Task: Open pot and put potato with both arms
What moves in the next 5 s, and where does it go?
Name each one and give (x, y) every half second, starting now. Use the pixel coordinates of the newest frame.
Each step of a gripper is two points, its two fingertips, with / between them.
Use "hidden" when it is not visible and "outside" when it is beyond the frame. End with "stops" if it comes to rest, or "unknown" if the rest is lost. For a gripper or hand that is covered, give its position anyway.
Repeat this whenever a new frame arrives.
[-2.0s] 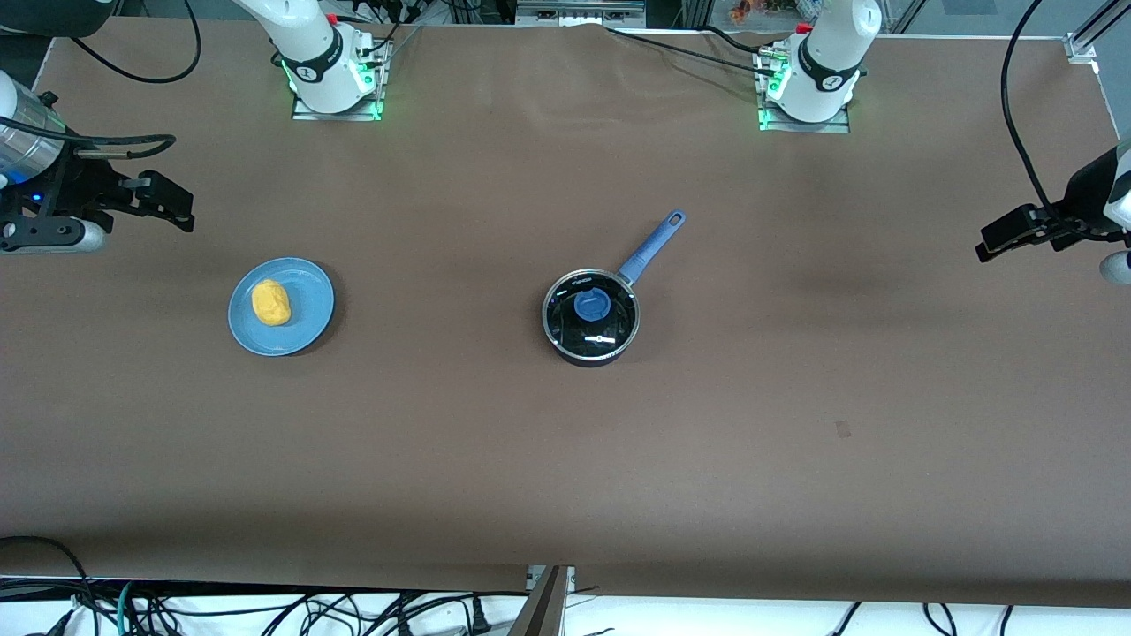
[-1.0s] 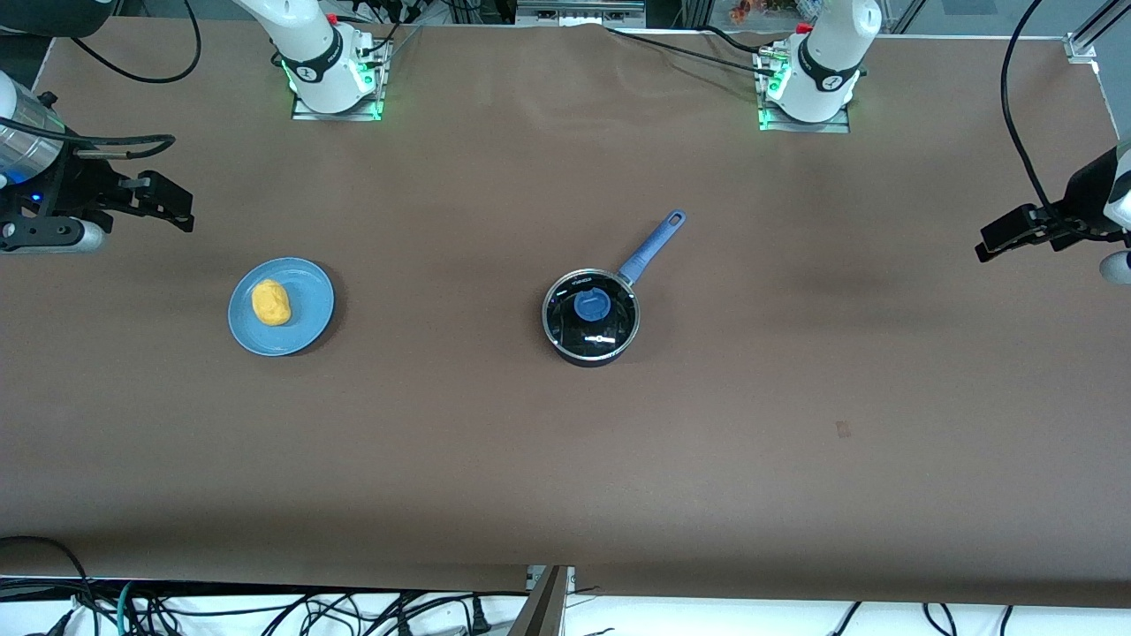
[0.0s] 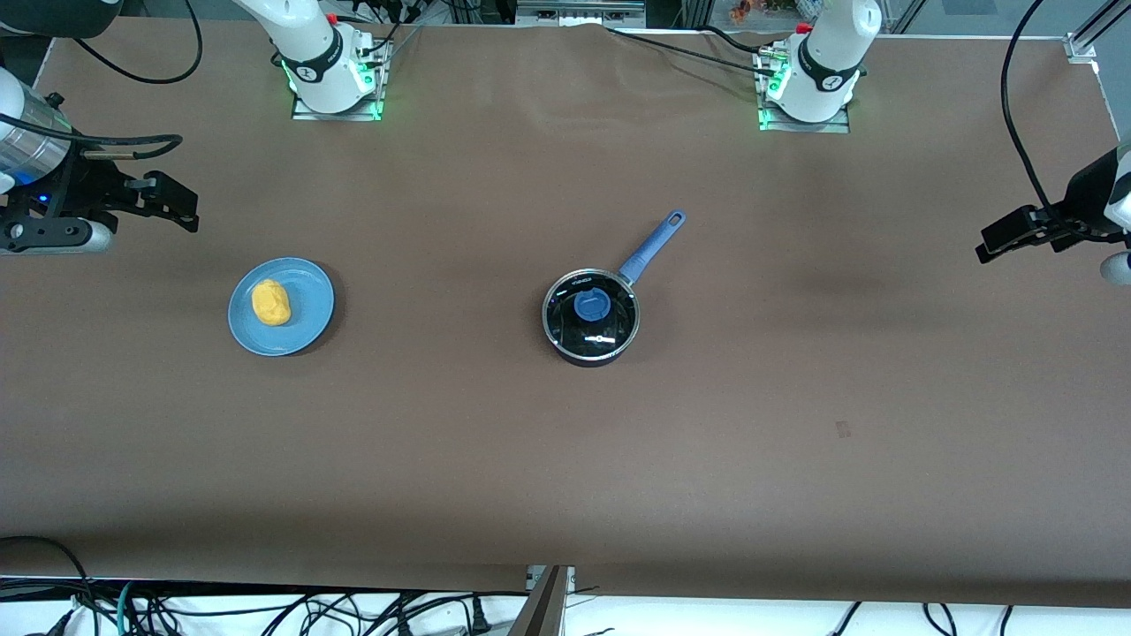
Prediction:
yellow potato: (270, 302) (270, 302) (270, 302) (270, 302) (270, 302) (270, 302) (270, 302) (270, 302) (270, 304) (292, 314) (406, 297)
glass lid with blue knob: (590, 313) (590, 313) (590, 313) (590, 313) (590, 313) (590, 313) (598, 316) (631, 329) (730, 347) (840, 351) (875, 326)
robot's left gripper: (982, 255)/(1050, 244) (981, 255)/(1050, 244) (815, 287)/(875, 272) (613, 283)/(662, 260) (566, 313)/(607, 285) (570, 320)/(611, 293) (577, 318)/(605, 298) (598, 324)/(620, 308) (721, 348)/(746, 331) (845, 355)/(875, 346) (878, 322)/(906, 320)
robot's right gripper: (118, 227)/(192, 226) (133, 238)/(204, 237) (141, 242)/(209, 242) (156, 262)/(219, 262) (194, 300)/(247, 297) (222, 304)/(271, 295) (232, 309)/(279, 297) (242, 314)/(288, 301) (253, 314)/(281, 306) (263, 326)/(293, 316) (375, 302)/(409, 297)

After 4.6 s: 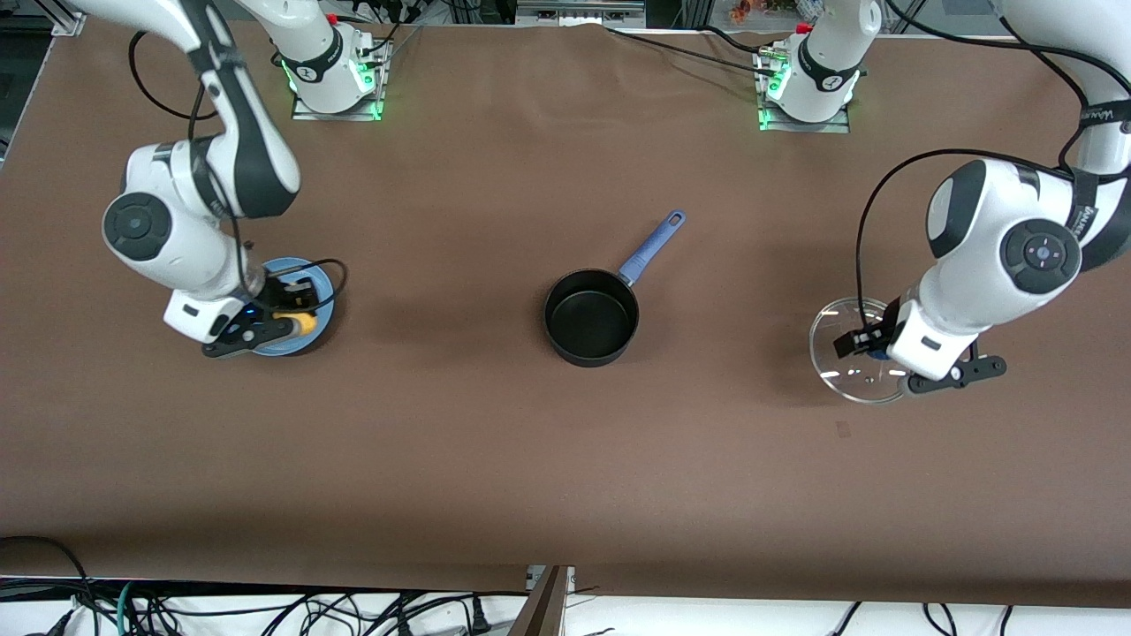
yellow potato: (299, 316) (442, 290) (553, 289) (588, 302) (588, 307) (592, 313) (608, 323) stops
glass lid with blue knob: (862, 350) (880, 318) (841, 326) stops
robot's left gripper: (854, 350)/(883, 343) (874, 316)/(902, 315) (835, 315)/(875, 315) (844, 324)/(892, 324) (867, 328)/(919, 327) (872, 330)/(925, 329) (870, 330)/(922, 328) (888, 324)/(944, 322) (941, 288)/(1006, 282) (976, 258)/(1050, 252) (979, 251)/(1052, 243)
robot's right gripper: (277, 322)/(309, 312) (417, 294)/(451, 292) (545, 284)/(577, 287) (575, 295)/(604, 300) (569, 300)/(598, 304) (570, 305)/(600, 309) (555, 308)/(604, 315) (461, 318)/(519, 318) (265, 304)/(333, 293) (136, 249)/(212, 247) (106, 199)/(184, 200)

